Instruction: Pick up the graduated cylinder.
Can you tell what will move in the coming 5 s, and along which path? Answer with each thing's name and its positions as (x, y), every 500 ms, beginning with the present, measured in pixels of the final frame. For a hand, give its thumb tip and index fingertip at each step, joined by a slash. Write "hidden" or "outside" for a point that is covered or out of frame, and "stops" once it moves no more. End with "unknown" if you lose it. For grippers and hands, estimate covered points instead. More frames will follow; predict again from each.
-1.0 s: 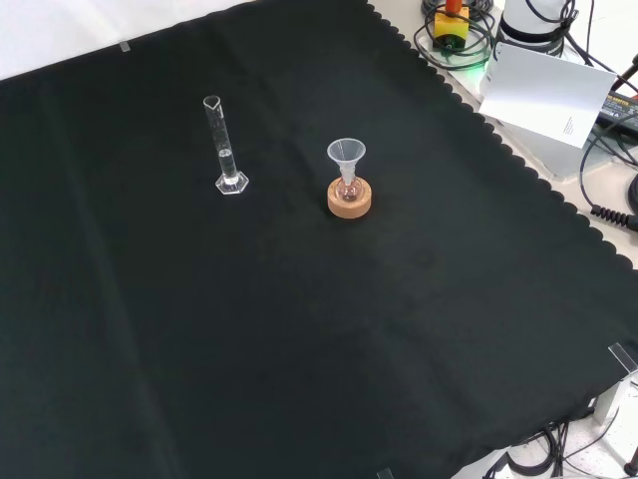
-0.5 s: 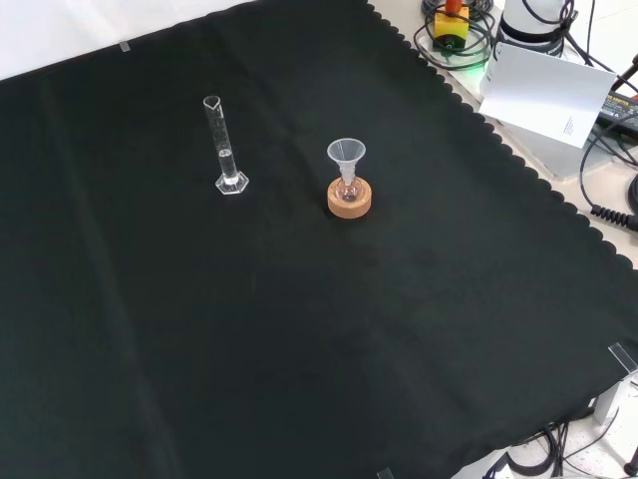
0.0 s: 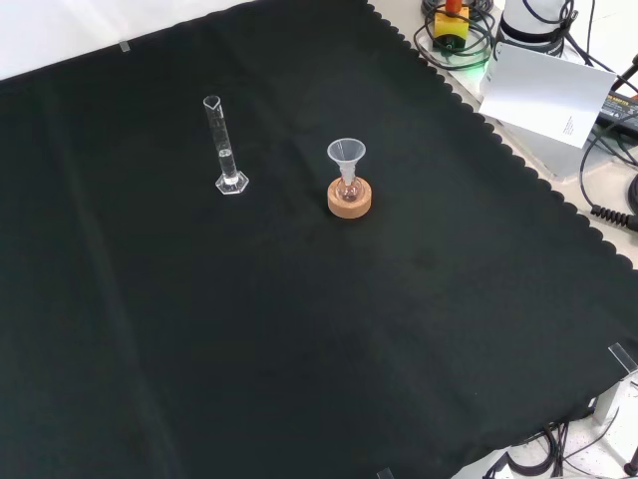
five-fingered robot hand: outside outside (248, 13)/(192, 2) (240, 24)/(183, 13) (233, 44)/(176, 33) (239, 64)/(182, 53) (244, 84)/(189, 74) (246, 101)/(191, 92) (244, 114)/(188, 107) (241, 126)/(185, 121) (241, 134)/(186, 131)

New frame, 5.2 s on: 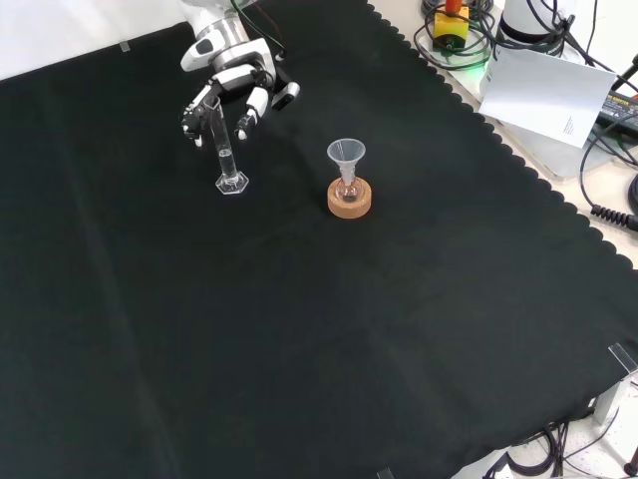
glass graduated cylinder: (223, 148) (223, 148) (223, 148) (223, 148) (223, 148) (223, 148) (223, 148) (224, 147) (224, 146) (222, 140) (228, 123)
five-fingered robot hand: (241, 136)/(188, 134) (240, 140)/(190, 138) (239, 145)/(192, 143) (239, 147)/(194, 146) (240, 150)/(197, 151) (239, 151)/(198, 153) (238, 151)/(200, 153) (236, 151)/(203, 153) (235, 152)/(207, 154) (233, 148)/(207, 148) (239, 134)/(212, 132)

